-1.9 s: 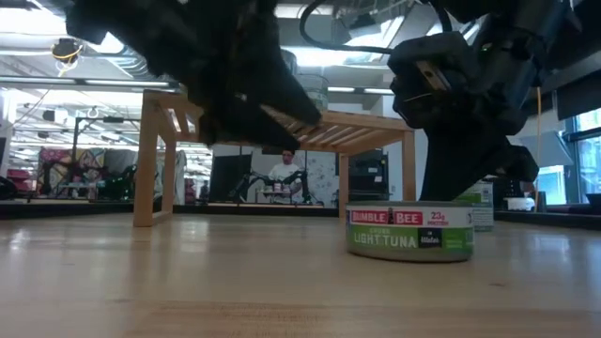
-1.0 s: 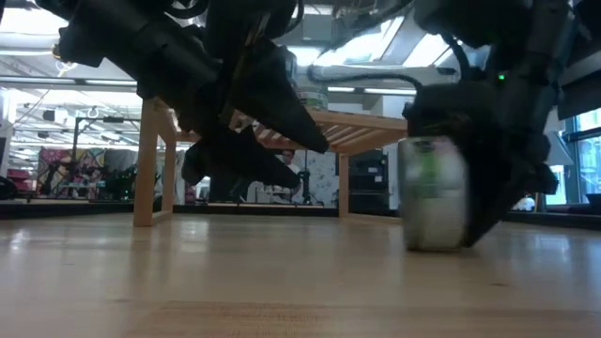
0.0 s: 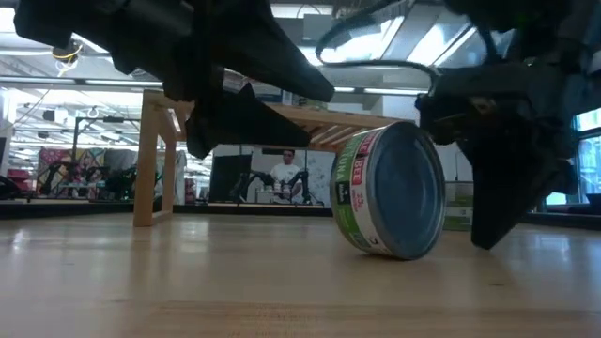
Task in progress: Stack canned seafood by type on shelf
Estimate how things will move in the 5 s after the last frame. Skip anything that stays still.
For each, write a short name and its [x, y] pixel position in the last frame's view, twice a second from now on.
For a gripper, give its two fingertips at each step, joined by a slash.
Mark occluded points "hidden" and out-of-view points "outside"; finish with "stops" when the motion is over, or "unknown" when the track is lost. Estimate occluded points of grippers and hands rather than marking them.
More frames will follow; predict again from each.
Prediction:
green-label tuna can: [388, 191] [391, 191] [384, 191] [376, 191] [371, 190] [385, 163] [389, 71] [366, 22] [353, 20] stops
robot's left gripper: [311, 140]/[331, 96] [326, 111]/[351, 66] [363, 147]/[401, 112] [346, 166]/[380, 148] [345, 170]/[371, 163] [359, 159]/[375, 152] [370, 62]/[381, 41] [338, 27]/[345, 9] [334, 25]/[341, 7] [336, 22]/[341, 3] [338, 15]/outside
robot's right gripper: [483, 249]/[483, 249] [438, 227]/[439, 227] [414, 231]/[414, 231] [393, 233]/[393, 233] [398, 240]/[398, 240] [397, 125]/[397, 125] [392, 16]/[392, 16] outside outside outside/[372, 25] outside/[373, 27]

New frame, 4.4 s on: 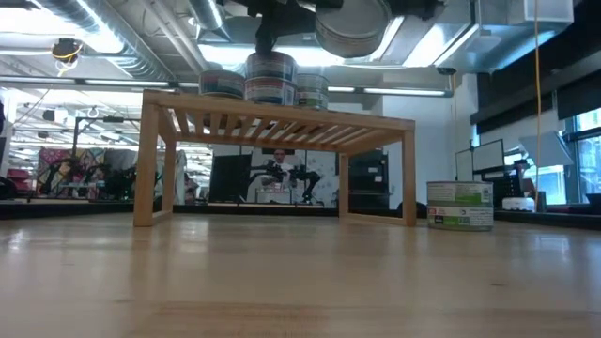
green-label tuna can: [353, 21] [354, 19] [358, 7] [359, 5] [356, 4] [351, 19] [348, 55] [342, 81] [334, 90] stops
robot's left gripper: [335, 23]/[341, 4] [337, 20]/[342, 1] [342, 6]/outside [342, 6]/outside [340, 8]/outside [337, 3]/outside outside [335, 15]/[344, 3] [339, 64]/[350, 64] [340, 70]/[351, 71] [341, 69]/[352, 69]
robot's right gripper: outside/[367, 14] outside/[376, 24] outside/[356, 28] outside/[355, 19] outside/[346, 4] outside/[345, 15] [344, 45]/[351, 59] [336, 74]/[344, 88] [328, 80]/[337, 94] [328, 80]/[340, 98] [327, 78]/[341, 101]

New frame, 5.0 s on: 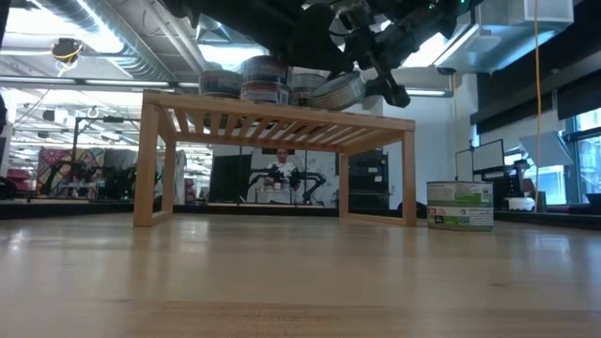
green-label tuna can: [338, 91] [338, 94] [338, 100] [338, 100] [338, 100] [338, 100] [334, 101] [328, 103] stops
robot's left gripper: [341, 69]/[352, 69] [341, 69]/[352, 70] [341, 69]/[352, 70] [341, 67]/[352, 68] outside outside outside outside outside stops
robot's right gripper: [327, 78]/[341, 101] [329, 80]/[342, 103] [334, 94]/[348, 110] [344, 85]/[358, 97] [373, 43]/[381, 59] [369, 54]/[372, 67] [341, 94]/[349, 97] [366, 86]/[370, 90] [449, 114]/[443, 120] [486, 171]/[471, 160] [488, 192]/[473, 176]

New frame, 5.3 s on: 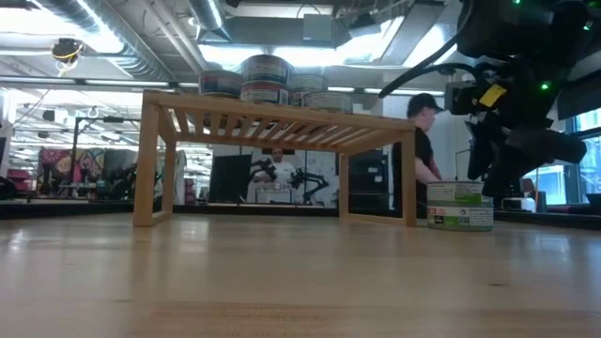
green-label tuna can: [460, 193] [460, 193] [460, 193] [460, 193] [459, 193] [449, 193] [444, 193] [439, 192] stops
green-label tuna can: [460, 218] [460, 218] [461, 218] [461, 218] [459, 218] [449, 219] [444, 219] [440, 219] stops
robot's left gripper: outside outside outside outside outside outside [313, 13]/outside [370, 84]/[375, 84] [392, 118]/[401, 128] [393, 116]/[402, 125] [396, 109]/[407, 116]
robot's right gripper: [485, 195]/[471, 179] [483, 196]/[471, 184] [480, 193]/[472, 186] [479, 195]/[474, 190] [474, 198]/[472, 195] [457, 187]/[456, 186] [446, 183]/[445, 182] [447, 183]/[447, 183] [449, 183]/[448, 183] [453, 185]/[446, 183] [469, 190]/[461, 187]

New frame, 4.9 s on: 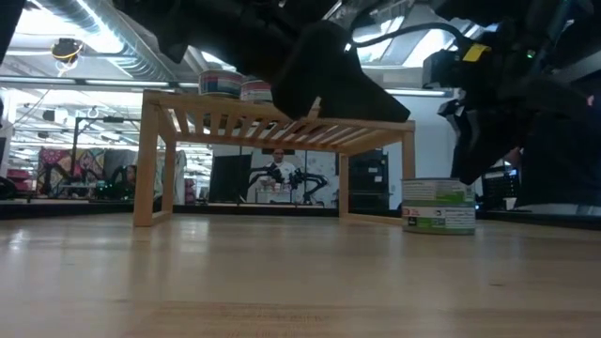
green-label tuna can: [438, 192] [439, 192] [442, 192] [440, 192] [441, 192] [390, 207] [303, 218] [285, 220] stops
robot's left gripper: [396, 108]/[407, 116] [402, 102]/[413, 107] [403, 100]/[414, 105] [410, 96]/[419, 99] [411, 93]/[421, 96] [416, 105]/[422, 116] [382, 141]/[384, 155] [296, 159]/[280, 171] [281, 192]/[267, 208] [269, 204]/[260, 215] [267, 207]/[261, 214]
robot's right gripper: [467, 189]/[459, 186] [466, 190]/[458, 186] [473, 193]/[465, 189] [471, 203]/[464, 197] [465, 198]/[464, 198] [468, 207]/[468, 207] [472, 208]/[471, 208] [443, 195]/[443, 195] [399, 158]/[392, 163] [365, 114]/[354, 126] [353, 119]/[340, 129]

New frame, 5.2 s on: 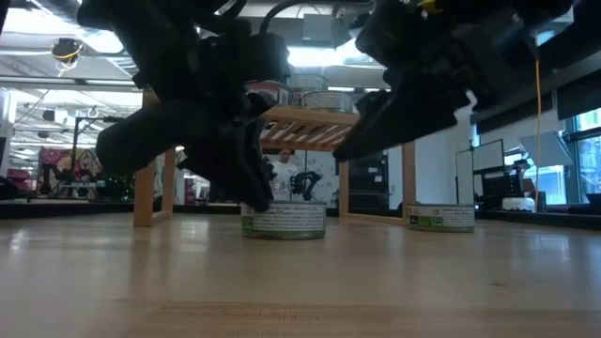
green-label tuna can: [284, 220] [282, 220] [281, 219] [284, 219] [280, 219] [274, 218] [268, 218] [260, 210] [247, 192] [250, 192] [252, 192]
robot's left gripper: [266, 209]/[262, 213] [266, 210]/[266, 210] [270, 206]/[270, 206] [278, 202]/[278, 202] [272, 202]/[266, 210] [257, 205]/[250, 214] [248, 207]/[242, 216] [245, 212]/[245, 212] stops
robot's right gripper: [349, 151]/[335, 156] [344, 191]/[325, 183] [343, 194]/[322, 180] [337, 194]/[319, 176] [337, 194]/[319, 176] [337, 194]/[320, 176] [337, 194]/[320, 176] [337, 194]/[320, 176] [337, 194]/[320, 176] [337, 194]/[320, 176] [319, 180]/[319, 182]

